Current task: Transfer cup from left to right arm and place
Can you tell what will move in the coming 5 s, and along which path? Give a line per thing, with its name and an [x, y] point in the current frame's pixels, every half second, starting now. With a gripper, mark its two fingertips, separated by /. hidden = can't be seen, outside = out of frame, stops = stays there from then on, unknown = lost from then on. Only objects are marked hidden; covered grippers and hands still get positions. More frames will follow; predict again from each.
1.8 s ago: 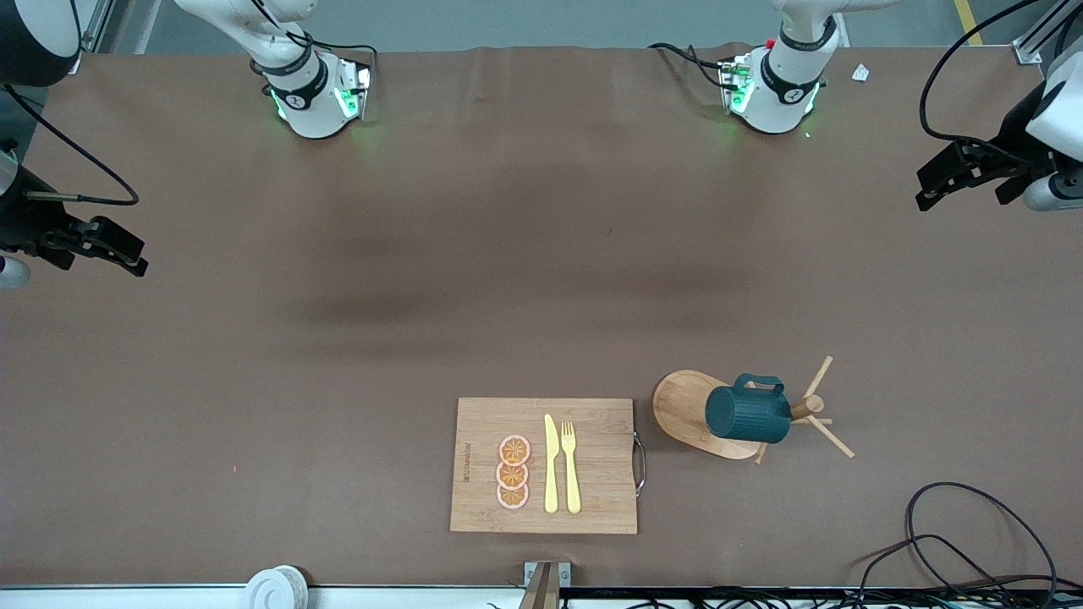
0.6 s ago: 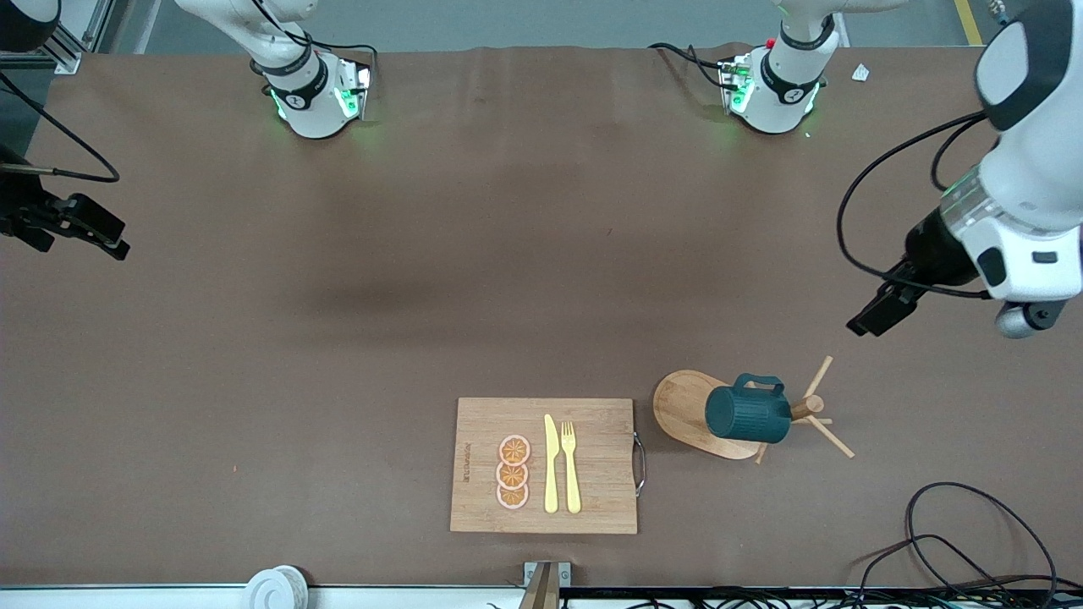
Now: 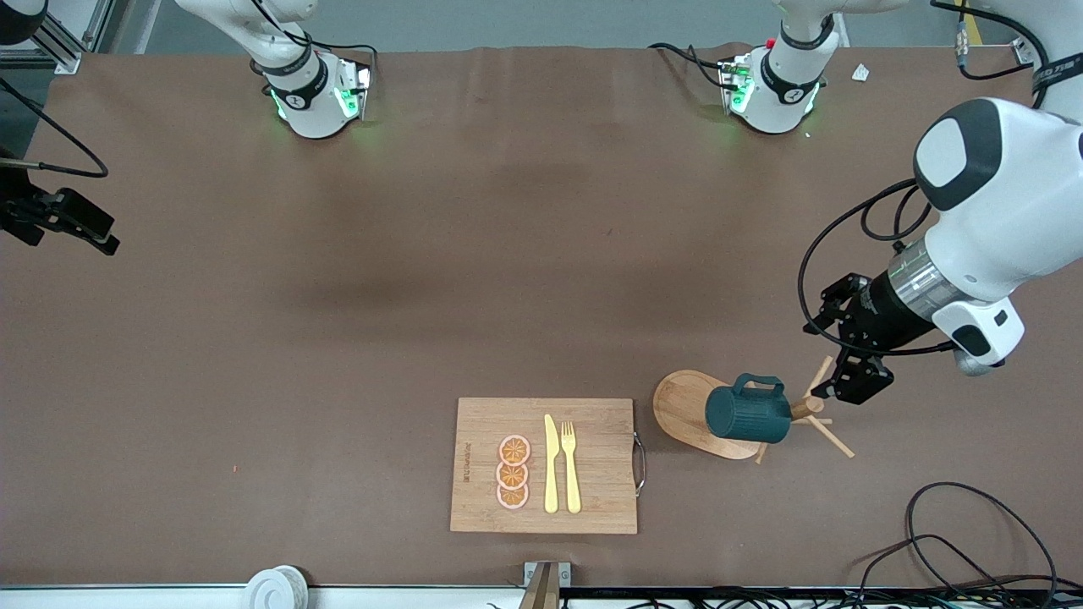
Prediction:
dark teal cup: [748, 411] [748, 411] [748, 411] [748, 411] [748, 411] [748, 411] [736, 414] [667, 377] [591, 335] [529, 302] [504, 295]
robot's left gripper: [816, 395]/[807, 336] [807, 417]/[786, 361] [785, 416]/[763, 363] [767, 426]/[746, 376] [760, 435]/[739, 386] [754, 437]/[735, 392] [748, 439]/[730, 396] [678, 395]/[671, 353] [556, 328]/[579, 302] [502, 297]/[540, 285] [479, 293]/[518, 288]
robot's right gripper: [42, 240]/[112, 249] [32, 234]/[102, 244] [58, 238]/[125, 247] [61, 240]/[131, 246] [81, 241]/[149, 244] [25, 235]/[94, 234] [30, 234]/[99, 232] [34, 230]/[102, 229] outside/[63, 234] [13, 239]/[76, 244] [21, 243]/[84, 248]

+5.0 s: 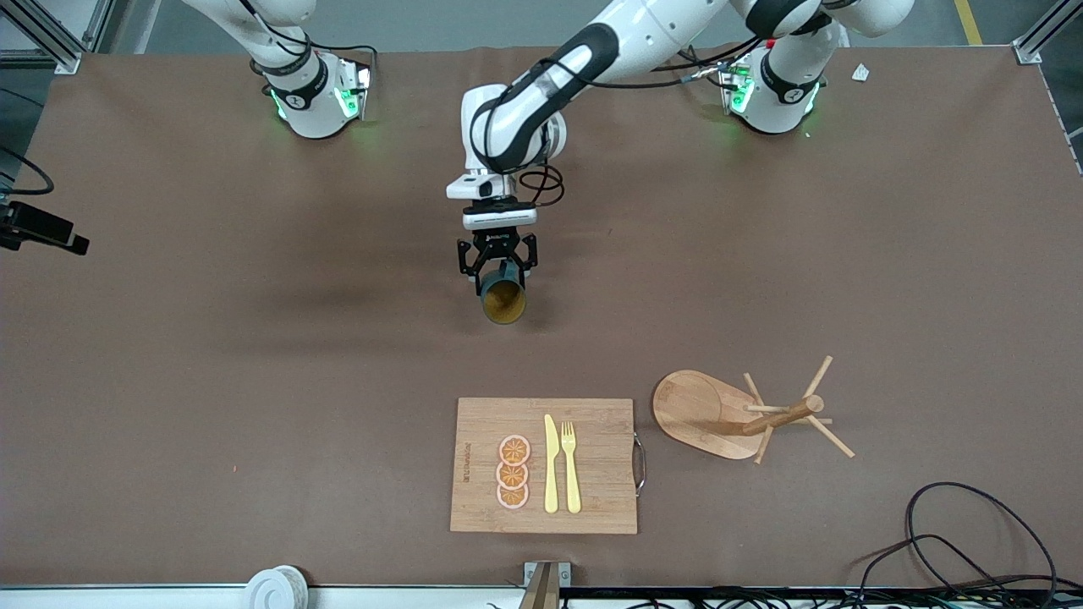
dark teal cup: [503, 294] [504, 282] [504, 281] [504, 281] [504, 281] [504, 281] [504, 281] [504, 281] hidden hidden [276, 386]
robot's left gripper: [480, 294]/[519, 289] [485, 288]/[525, 285] [480, 240]/[520, 233] [490, 192]/[528, 173] [536, 178]/[578, 146] [657, 242]/[704, 202] [798, 293]/[858, 260] [934, 283]/[1002, 265] [947, 210]/[1024, 207] [918, 172]/[994, 173] [919, 173]/[994, 174]
robot's right gripper: [22, 243]/[84, 248] [25, 246]/[87, 250] [26, 246]/[88, 250] [99, 249]/[160, 256] [189, 262]/[241, 272] [299, 271]/[343, 288] [457, 270]/[491, 298] [500, 283]/[528, 306] [506, 298]/[510, 300] [397, 346]/[400, 346] [278, 385]/[280, 385]

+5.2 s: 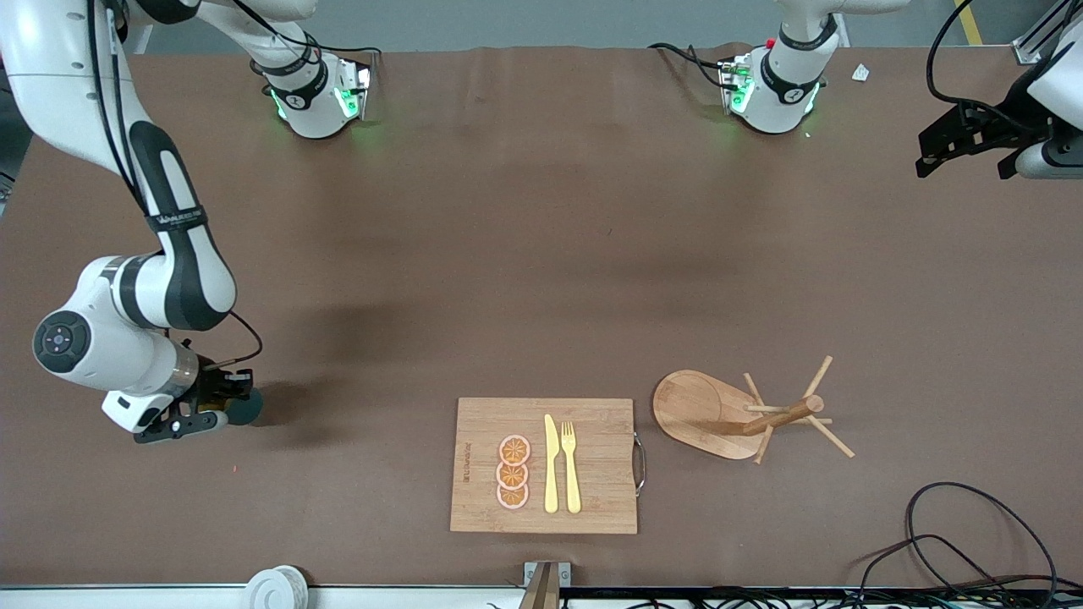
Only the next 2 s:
robot's right gripper: [243, 395]/[246, 394] [234, 394]/[244, 392] [165, 402]/[215, 391] [64, 303]/[133, 299] outside/[75, 227]

